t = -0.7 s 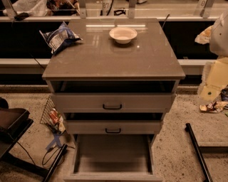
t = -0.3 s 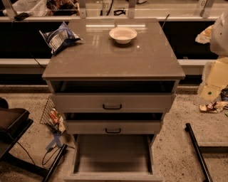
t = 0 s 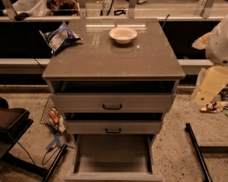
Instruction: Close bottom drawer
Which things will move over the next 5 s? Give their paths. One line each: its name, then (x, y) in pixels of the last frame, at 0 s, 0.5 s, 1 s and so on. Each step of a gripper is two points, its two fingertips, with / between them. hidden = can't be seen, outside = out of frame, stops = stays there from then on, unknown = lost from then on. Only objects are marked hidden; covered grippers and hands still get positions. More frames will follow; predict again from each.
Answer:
robot gripper with yellow fingers: (193, 46)/(194, 106) (181, 78)/(176, 132) (170, 108)/(160, 156) (159, 132)/(147, 170) (149, 149)/(140, 170) (146, 155)/(143, 163) (141, 161)/(140, 164) (138, 165)/(138, 168) (141, 173)/(141, 175) (144, 181)/(144, 181) outside

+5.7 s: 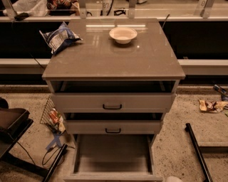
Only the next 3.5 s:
grey bottom drawer with black handle: (113, 160) (113, 158) (113, 155) (113, 151) (113, 148) (113, 147) (113, 145) (113, 144)
robot gripper with yellow fingers: outside outside (131, 179)/(130, 181) (129, 174)/(128, 176) (123, 164)/(123, 167) (121, 161)/(121, 163) (119, 157)/(119, 160) (118, 155)/(118, 157)

